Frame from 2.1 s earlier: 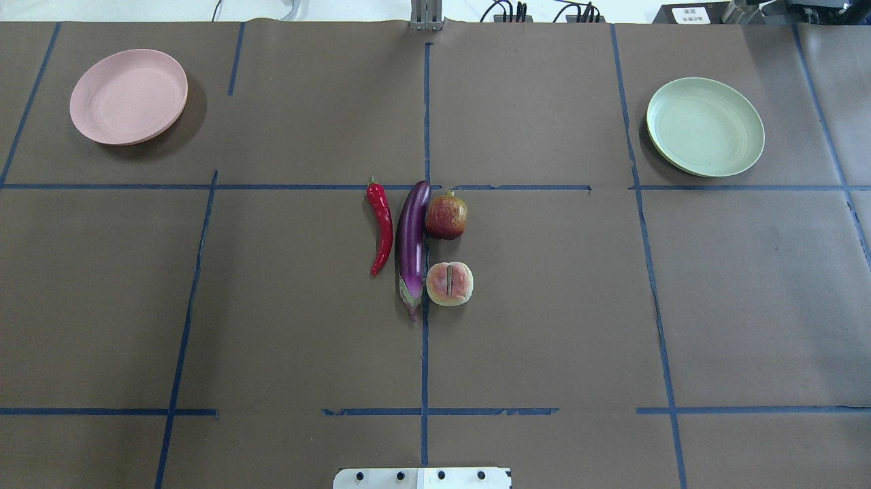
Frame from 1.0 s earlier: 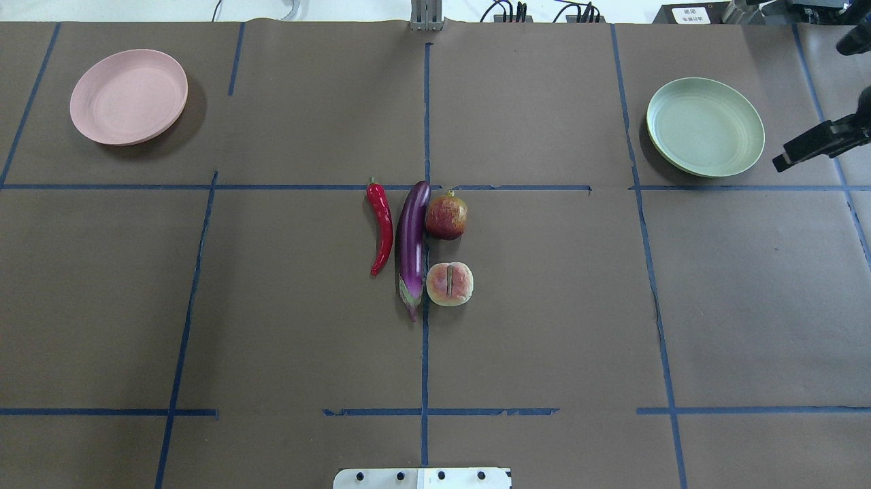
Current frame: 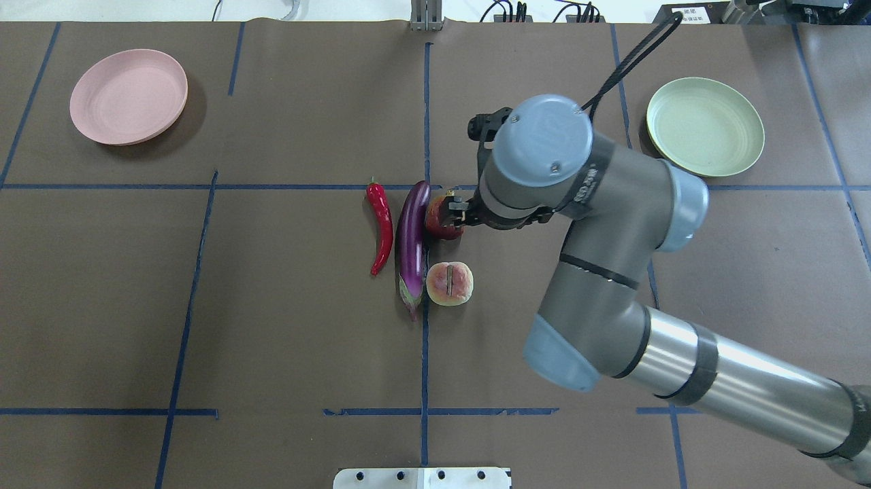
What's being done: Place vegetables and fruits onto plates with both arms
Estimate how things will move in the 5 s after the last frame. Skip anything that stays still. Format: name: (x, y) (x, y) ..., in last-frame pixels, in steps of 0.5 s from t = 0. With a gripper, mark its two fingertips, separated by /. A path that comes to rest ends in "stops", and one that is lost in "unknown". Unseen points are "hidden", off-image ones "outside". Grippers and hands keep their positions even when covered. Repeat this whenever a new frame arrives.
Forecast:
flat pink peach: (449, 284) (449, 284) (449, 284) (453, 273) (514, 193) (612, 120) (682, 109) (721, 121) (729, 137) stops
robot's left gripper: outside outside outside outside outside outside outside outside outside outside (143, 192)/(193, 201)
robot's right gripper: (464, 224)/(519, 221) (424, 258)/(476, 253) (428, 277)/(477, 270) (432, 264)/(474, 259) (480, 181)/(524, 174) (605, 110)/(646, 94) (682, 108)/(716, 90) (711, 132)/(744, 113) (703, 135)/(743, 113) (739, 100)/(784, 84) (830, 120)/outside

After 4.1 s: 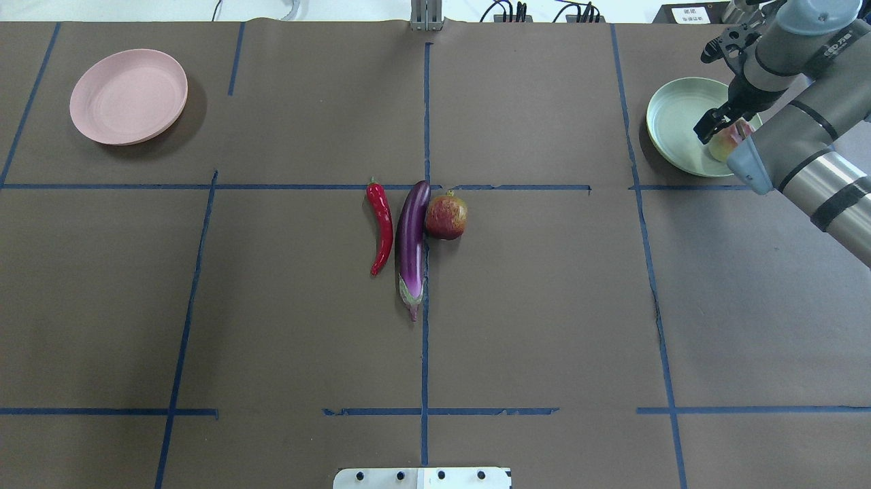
purple eggplant: (412, 249) (412, 249) (412, 249) (412, 249) (412, 249) (412, 249) (412, 242) (396, 218) (298, 142) (203, 81) (171, 82)
robot's left gripper: outside outside/(30, 178) (182, 202)/(233, 209) (303, 237)/(357, 233) (371, 262)/(422, 256) (381, 278)/(427, 274) (394, 281)/(418, 278) (395, 259)/(411, 256) (290, 172)/(306, 166) (172, 104)/(189, 103) (104, 104)/(120, 105)
robot's right gripper: (704, 130)/(744, 109) (758, 96)/(804, 80) (858, 134)/outside outside outside outside outside outside outside outside outside

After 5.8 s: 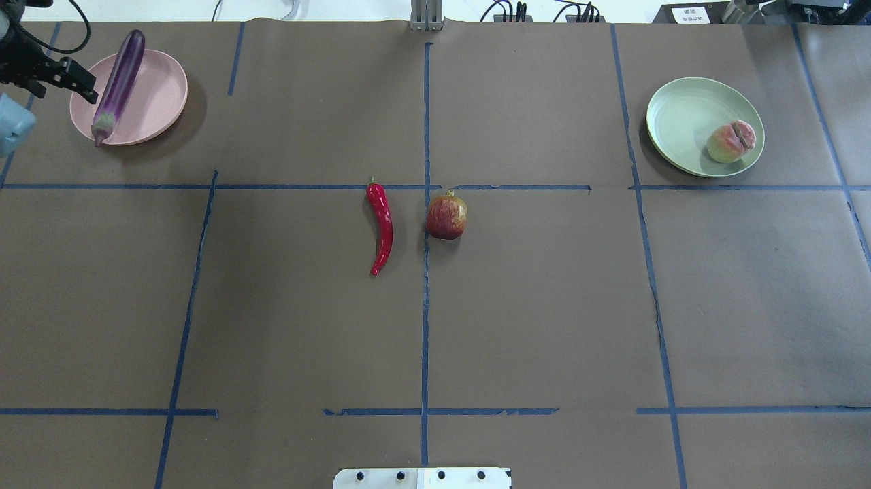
red pomegranate: (446, 216) (446, 216) (446, 216) (446, 216) (446, 216) (446, 216) (446, 216) (459, 204) (528, 142) (632, 111) (677, 116)
robot's left gripper: (46, 95)/(93, 101) outside/(46, 100) outside/(20, 126) outside/(19, 128) outside/(19, 128) outside/(19, 129) outside/(20, 130) outside/(22, 132) outside/(25, 135) stops
robot's right gripper: outside (753, 166)/(801, 148) (591, 179)/(641, 166) (459, 188)/(512, 181) (424, 208)/(475, 208) (428, 220)/(477, 218) (422, 220)/(470, 217) (433, 216)/(470, 211) (504, 153)/(542, 144) (638, 120)/(670, 103) (660, 127)/(689, 110)

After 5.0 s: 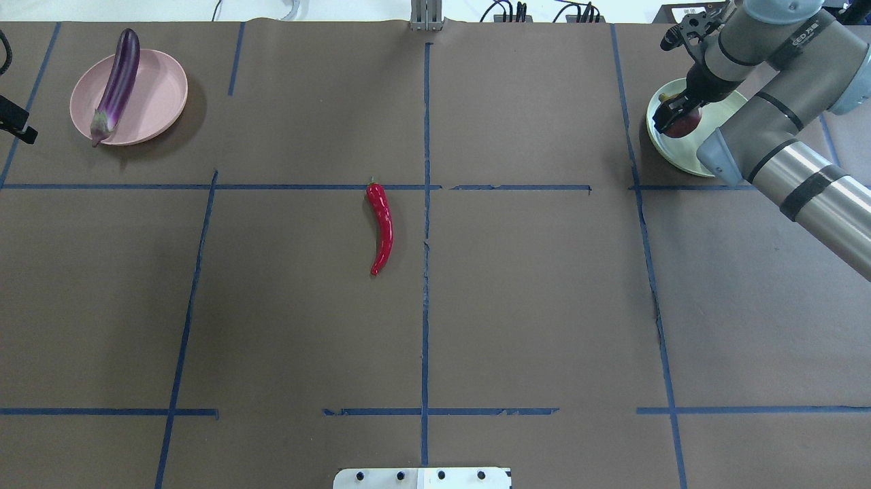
red chili pepper: (381, 227) (381, 227) (381, 227) (381, 227) (381, 227) (381, 227) (381, 225) (373, 213) (304, 159) (188, 100) (154, 103)
robot's left gripper: outside/(30, 139) outside/(37, 142) (63, 154)/(114, 163) (199, 195)/(252, 194) (301, 218)/(352, 209) (348, 224)/(397, 213) (366, 233)/(401, 225) (376, 220)/(387, 217) (296, 158)/(308, 156) (180, 109)/(193, 109) (125, 100)/(144, 102)
robot's right gripper: (660, 127)/(690, 110) (662, 117)/(699, 97) (739, 82)/(785, 67) outside outside outside stops

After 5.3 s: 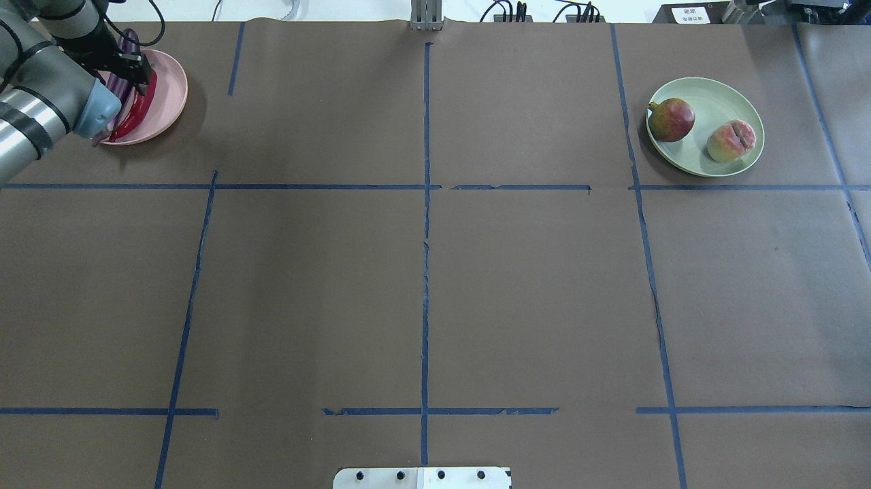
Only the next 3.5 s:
robot's left gripper: (105, 90)/(140, 95) outside/(38, 82) outside outside outside outside stops

